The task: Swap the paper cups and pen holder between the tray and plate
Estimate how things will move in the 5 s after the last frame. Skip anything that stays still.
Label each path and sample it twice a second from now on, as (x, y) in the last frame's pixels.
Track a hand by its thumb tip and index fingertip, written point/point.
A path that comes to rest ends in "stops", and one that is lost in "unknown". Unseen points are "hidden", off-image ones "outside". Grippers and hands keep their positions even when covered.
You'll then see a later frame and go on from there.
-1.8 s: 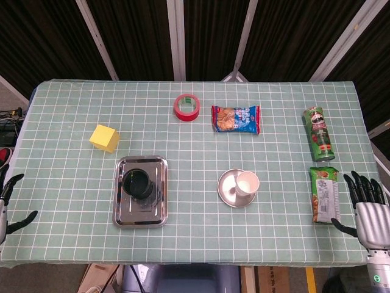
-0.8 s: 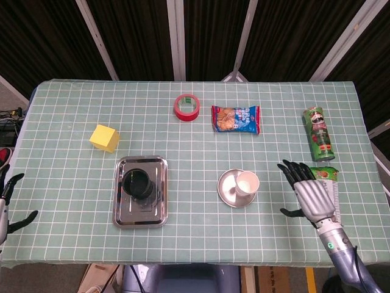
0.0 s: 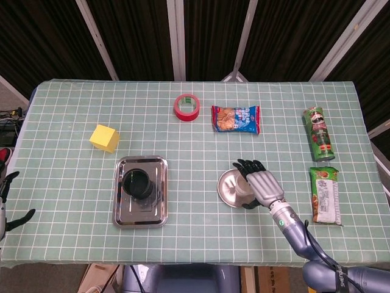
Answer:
white paper cup: (247, 184) (246, 184) (240, 182) (222, 173) (200, 165) (196, 166) stops
left robot hand: (34, 210)/(18, 173) (33, 210)/(16, 172) (33, 210)/(16, 173) (30, 209)/(11, 172) (27, 208)/(7, 171) (26, 207)/(7, 170) (37, 206)/(22, 167) (78, 202)/(79, 163) (122, 199)/(135, 162) (131, 199)/(145, 166) (129, 198)/(145, 169)
right robot hand: (243, 205)/(233, 164) (243, 200)/(235, 167) (238, 192)/(232, 169) (221, 182)/(214, 160) (200, 174)/(194, 153) (200, 179)/(190, 151) (239, 195)/(232, 153) (297, 217)/(300, 172) (313, 230)/(319, 185) stops

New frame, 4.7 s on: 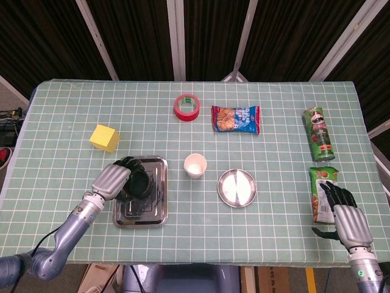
white paper cup: (195, 166) (195, 166) (195, 166) (195, 166) (195, 166) (195, 166) (195, 166) (195, 166) (195, 166) (194, 166) (181, 163)
black pen holder: (138, 184) (137, 184) (158, 188) (190, 202) (198, 209) stops
left robot hand: (130, 199)/(144, 168) (129, 197)/(145, 169) (147, 202)/(165, 173) (180, 215)/(200, 187) (190, 220)/(211, 192) (187, 219)/(208, 190) (194, 216)/(213, 187) (192, 189)/(208, 156) (196, 182)/(210, 150) (201, 177)/(209, 156) (190, 170)/(195, 158)
right robot hand: (312, 228)/(321, 184) (312, 228)/(321, 184) (315, 227)/(324, 183) (318, 226)/(330, 182) (320, 225)/(333, 181) (322, 225)/(335, 181) stops

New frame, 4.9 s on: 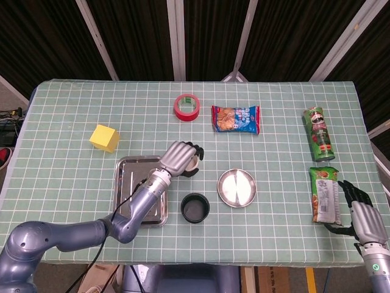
white paper cup: (188, 162) (152, 163) (136, 178) (135, 181) stops
black pen holder: (195, 208) (195, 208) (195, 208) (195, 208) (195, 208) (195, 208) (195, 208) (195, 208) (195, 208) (218, 194) (246, 187)
left robot hand: (197, 170)/(202, 158) (161, 169)/(166, 157) (145, 184)/(149, 172) (145, 191)/(157, 166) (104, 202)/(110, 169) (67, 208)/(64, 173) (57, 207)/(51, 172) (55, 206)/(48, 171) (55, 205)/(48, 171) (56, 205)/(49, 172) (58, 206)/(51, 173)
right robot hand: (324, 225)/(338, 182) (324, 225)/(337, 183) (322, 225)/(336, 183) (324, 226)/(337, 183) (299, 224)/(300, 180) (243, 233)/(226, 193) (201, 237)/(175, 201) (195, 229)/(168, 194) (197, 224)/(177, 196) (220, 207)/(203, 182) (249, 199)/(232, 174)

